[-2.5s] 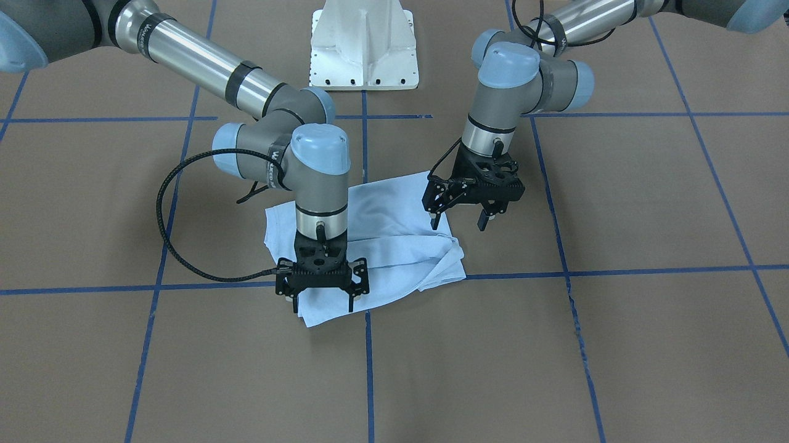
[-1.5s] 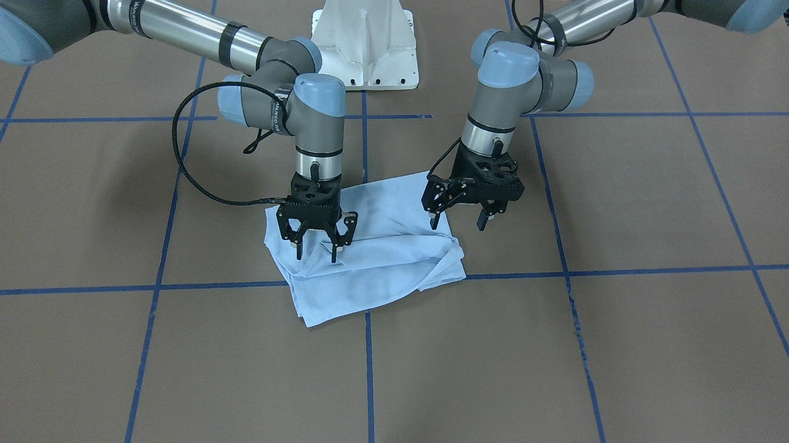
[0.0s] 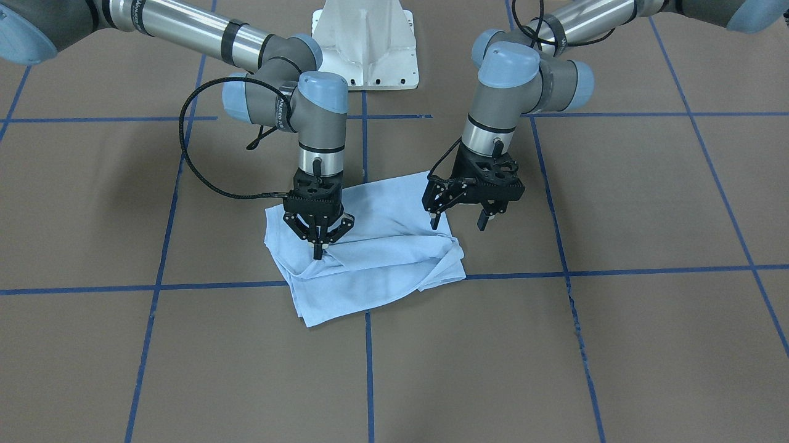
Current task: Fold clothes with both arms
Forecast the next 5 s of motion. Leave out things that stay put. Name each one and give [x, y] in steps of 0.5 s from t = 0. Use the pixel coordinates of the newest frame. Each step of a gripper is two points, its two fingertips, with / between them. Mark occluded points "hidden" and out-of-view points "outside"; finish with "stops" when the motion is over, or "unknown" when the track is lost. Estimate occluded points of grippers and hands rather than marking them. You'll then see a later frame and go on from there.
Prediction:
robot's left gripper: [478, 229]/[435, 228] [478, 229]/[435, 228] [478, 229]/[435, 228] [471, 227]/[429, 230] [457, 233]/[416, 238] [459, 240]/[418, 246] [486, 285]/[444, 294] [520, 317]/[474, 323] [474, 260]/[431, 260] [447, 250]/[427, 252] [453, 255]/[435, 258]
robot's right gripper: [318, 258]/[318, 258] [307, 289]/[306, 289] [314, 302]/[304, 300] [336, 300]/[290, 296] [331, 289]/[280, 287] [327, 288]/[276, 286] [323, 288]/[273, 285] [335, 274]/[284, 273] [333, 270]/[283, 269] stops

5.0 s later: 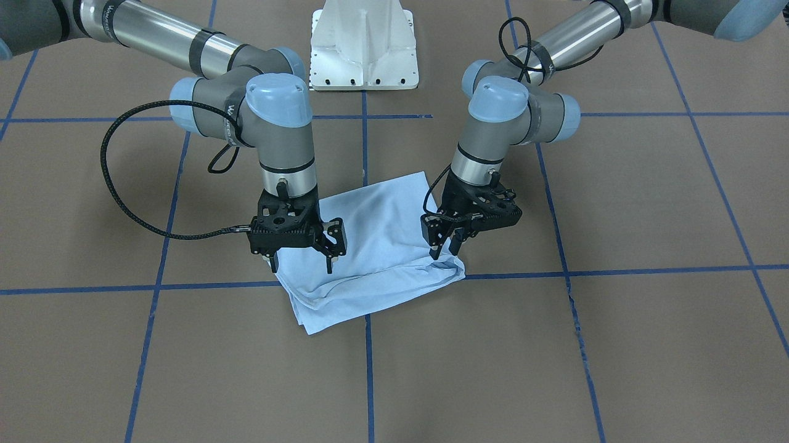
light blue folded shirt: [365, 252] [365, 252] [365, 252] [365, 252] [365, 252] [368, 252] [380, 258] [395, 265] [402, 268] stops
robot's left gripper: [451, 253]/[433, 257] [467, 265]/[449, 270] [467, 265]/[449, 269] [463, 263]/[445, 268] [455, 262]/[448, 264] [462, 269]/[462, 269] [499, 299]/[498, 299] [505, 320]/[498, 321] [521, 290]/[481, 290] [591, 226]/[540, 218] [745, 177]/[685, 165]
robot's right gripper: [328, 271]/[278, 270] [326, 271]/[276, 271] [325, 272]/[275, 271] [324, 272]/[275, 271] [325, 272]/[275, 271] [326, 272]/[276, 271] [325, 272]/[275, 271] [324, 272]/[275, 271] [305, 274]/[254, 276] [149, 273]/[85, 283] outside

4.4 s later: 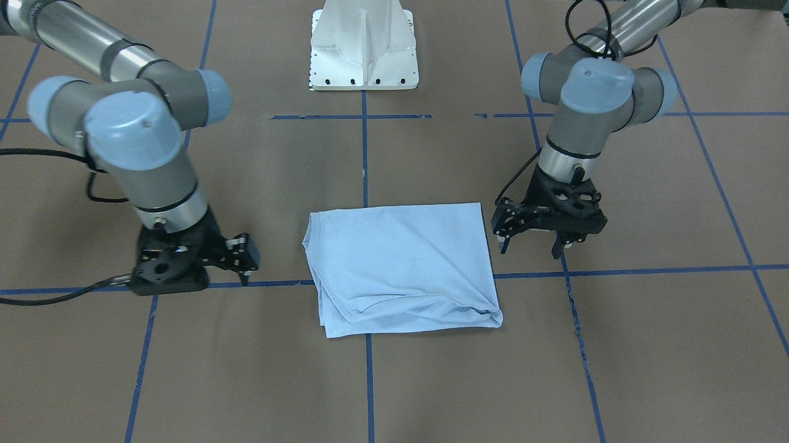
robot's left gripper: [571, 241]/[521, 234] [710, 183]/[652, 172] outside/[769, 154] outside outside/[784, 124] outside/[783, 125] outside/[781, 121] stops
robot's right gripper: [193, 278]/[133, 286] outside outside outside outside outside outside outside outside stops

